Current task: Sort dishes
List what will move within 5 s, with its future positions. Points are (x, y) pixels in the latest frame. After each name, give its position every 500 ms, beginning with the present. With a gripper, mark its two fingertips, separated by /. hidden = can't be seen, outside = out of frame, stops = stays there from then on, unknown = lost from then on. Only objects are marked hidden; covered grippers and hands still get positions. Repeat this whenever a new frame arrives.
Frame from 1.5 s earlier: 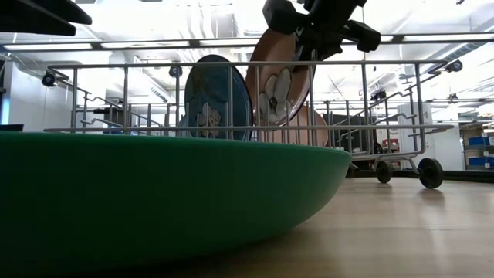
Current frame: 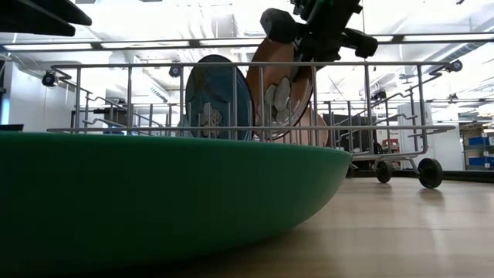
brown plate: (279, 88) (280, 94) (281, 100) (281, 101) (281, 98) (280, 98) (277, 97) (272, 94) (272, 97) stops
robot's right gripper: (294, 81)/(298, 81) (290, 95)/(295, 96) (286, 97)/(295, 98) (272, 78)/(287, 80) (265, 61)/(281, 65) (271, 63)/(278, 64) (269, 62)/(277, 63) (265, 53)/(271, 54) (264, 61)/(270, 62) stops

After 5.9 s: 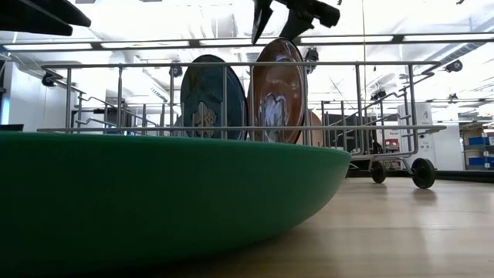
green plate: (131, 197) (131, 197) (131, 197) (131, 197) (131, 197) (131, 197) (131, 197) (131, 197) (131, 197) (140, 199) (160, 204)
robot's left gripper: (89, 14)/(71, 21) outside outside outside outside outside outside outside outside outside outside
robot's right gripper: (254, 45)/(275, 51) (270, 25)/(289, 30) outside outside outside outside/(473, 41) (453, 14)/(460, 69) (410, 75)/(427, 126) (341, 126)/(374, 174) (295, 146)/(339, 190) (290, 163)/(326, 194)

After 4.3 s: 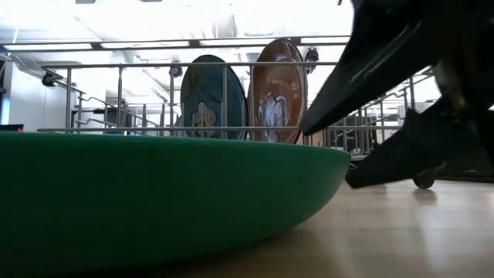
green plate: (131, 197) (152, 202) (173, 207) (187, 197) (189, 139) hidden hidden hidden hidden (317, 4) (310, 17)
robot's right gripper: (304, 134)/(347, 183) (291, 152)/(331, 189) (291, 177)/(316, 196) (304, 186)/(306, 187) (322, 92)/(322, 92) outside outside outside outside outside (356, 2)/(356, 2)

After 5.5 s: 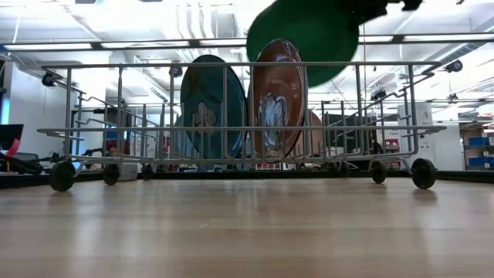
green plate: (303, 39) (318, 51) (308, 48) (284, 37) (259, 48) (248, 62) (241, 76) (237, 87) (235, 96) (233, 105) (231, 108)
robot's right gripper: (349, 27)/(349, 27) (364, 42)/(364, 42) (355, 37)/(355, 37) (321, 22)/(321, 22) (294, 46)/(294, 46) (286, 48)/(286, 48) (279, 64)/(279, 64) (275, 81)/(275, 81) (273, 93)/(273, 93) (274, 99)/(274, 99) (276, 102)/(276, 102)

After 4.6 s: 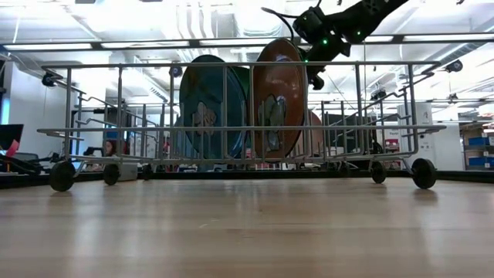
green plate: (232, 107) (231, 109) (228, 112) (225, 116) (223, 117) (222, 118) (222, 120) (226, 118) (231, 101) (231, 67) (228, 43)
robot's right gripper: (275, 100)/(275, 100) (276, 102)/(276, 102) (276, 103)/(277, 103) (275, 103)/(278, 103) (275, 105)/(281, 105) (275, 105)/(283, 106) (274, 113)/(280, 115) (277, 112)/(278, 113) (281, 89)/(281, 89) (278, 56)/(278, 56) (266, 37)/(266, 37)

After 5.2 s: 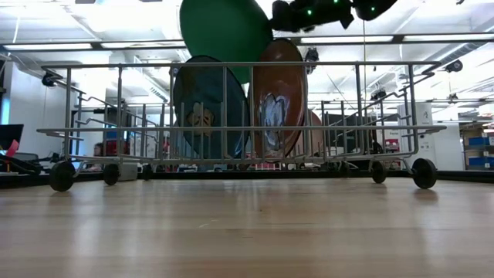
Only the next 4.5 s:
green plate: (226, 36) (216, 14) (202, 5) (175, 9) (164, 18) (153, 26) (142, 34) (134, 40) (122, 41) (116, 49)
robot's right gripper: (264, 25)/(264, 25) outside outside outside outside outside outside outside (172, 0)/(172, 0) (163, 7)/(163, 7)

